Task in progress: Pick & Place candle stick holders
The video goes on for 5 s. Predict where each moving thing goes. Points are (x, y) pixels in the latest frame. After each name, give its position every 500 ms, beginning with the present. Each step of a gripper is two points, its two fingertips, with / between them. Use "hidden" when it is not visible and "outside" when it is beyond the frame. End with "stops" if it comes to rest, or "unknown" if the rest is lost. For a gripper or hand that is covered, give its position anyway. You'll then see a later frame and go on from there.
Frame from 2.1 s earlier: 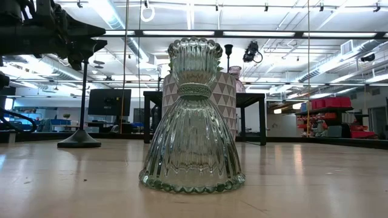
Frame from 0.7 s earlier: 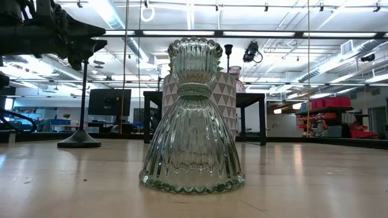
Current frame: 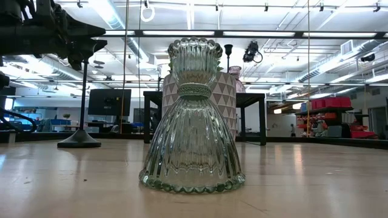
black candlestick holder: hidden hidden hidden hidden hidden hidden (244, 0) (240, 2) (235, 5) (233, 8) (232, 10)

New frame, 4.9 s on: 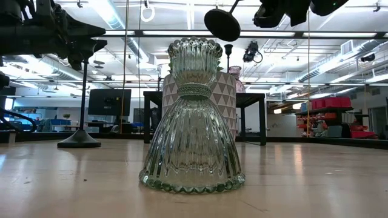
black candlestick holder: (232, 10) (232, 10) (233, 11) (249, 15) (252, 15) stops
robot's left gripper: (108, 43)/(105, 33) (108, 43)/(105, 33) (108, 42)/(105, 32) (105, 18)/(99, 5) (144, 15)/(140, 1) (201, 12)/outside (239, 6)/outside (253, 6)/outside (254, 2)/outside (255, 0)/outside outside

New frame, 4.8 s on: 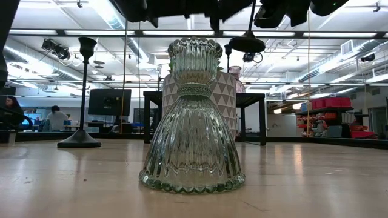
black candlestick holder: (252, 16) (252, 16) (252, 16) (251, 15) (251, 15) (250, 15) (245, 10) (234, 3) (191, 0) (181, 4) (181, 13)
robot's left gripper: outside (262, 6)/outside (264, 0)/outside outside outside outside outside outside outside outside (189, 7)/(189, 6)

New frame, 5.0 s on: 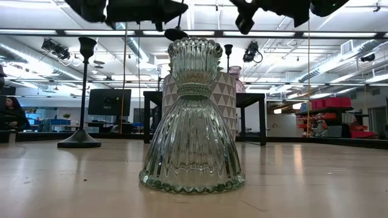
black candlestick holder: (181, 13) (195, 31) (199, 48) (202, 58) (203, 64) hidden hidden hidden hidden hidden hidden
robot's left gripper: (188, 7)/(188, 7) (200, 33)/(200, 32) (203, 50)/(203, 50) (207, 60)/(207, 60) (207, 71)/(208, 71) (208, 75)/(208, 74) (208, 74)/(209, 74) (208, 79)/(209, 78) (209, 79)/(211, 77) (210, 78)/(213, 75) (210, 68)/(212, 64)
robot's right gripper: outside outside/(217, 13) stops

